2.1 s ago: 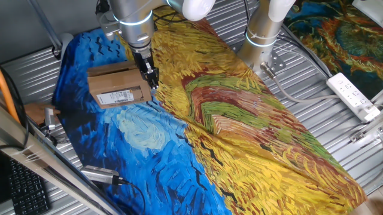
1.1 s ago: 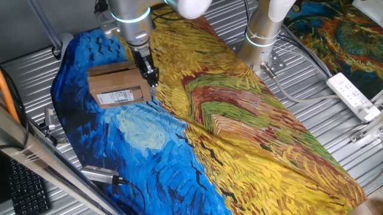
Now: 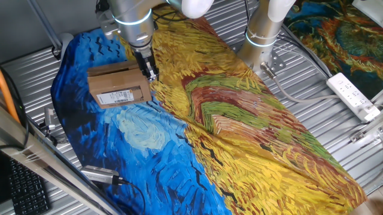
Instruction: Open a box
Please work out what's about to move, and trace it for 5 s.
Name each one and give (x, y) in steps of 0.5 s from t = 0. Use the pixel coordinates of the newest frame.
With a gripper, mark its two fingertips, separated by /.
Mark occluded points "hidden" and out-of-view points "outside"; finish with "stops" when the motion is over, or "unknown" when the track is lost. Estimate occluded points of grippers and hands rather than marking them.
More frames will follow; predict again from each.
robot gripper: (153, 84)/(154, 82) (152, 83)/(153, 82) (152, 83)/(153, 81) (152, 82)/(153, 80) (152, 82)/(153, 80) (152, 82)/(153, 80) (152, 82)/(153, 80) (150, 82)/(151, 80) (146, 81)/(148, 79) (141, 80)/(143, 78) (136, 79)/(138, 78)

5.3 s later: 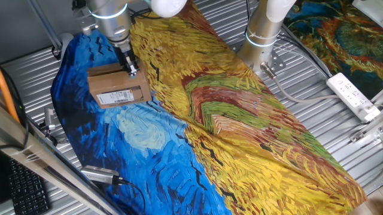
robot gripper: (133, 79)/(135, 77) (132, 79)/(133, 77) (130, 79)/(131, 77) (120, 80)/(121, 78) (115, 81)/(117, 79) (116, 80)/(117, 79) (116, 79)/(117, 77) (116, 78)/(117, 76) (116, 76)/(117, 74) (117, 71)/(118, 69) (118, 65)/(119, 63)

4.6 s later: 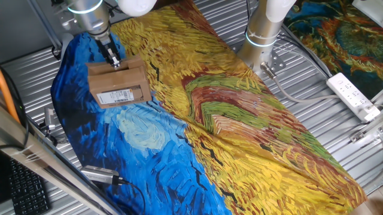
robot gripper: (117, 69)/(118, 67) (118, 64)/(119, 62) (119, 59)/(120, 57) (119, 57)/(120, 55) (119, 56)/(120, 54) (117, 57)/(119, 55) (118, 58)/(119, 56) (115, 61)/(116, 59) (113, 64)/(114, 62) stops

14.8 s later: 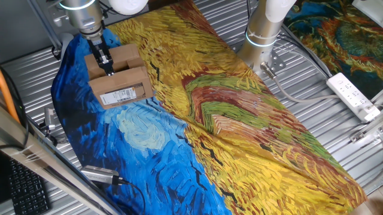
robot gripper: (111, 78)/(112, 76) (111, 79)/(112, 77) (112, 81)/(114, 79) (115, 85)/(116, 83) (117, 89)/(118, 87) (118, 93)/(120, 91) (121, 95)/(123, 93) (124, 97)/(125, 95) (124, 97)/(126, 95) (124, 95)/(125, 93) (124, 93)/(125, 91)

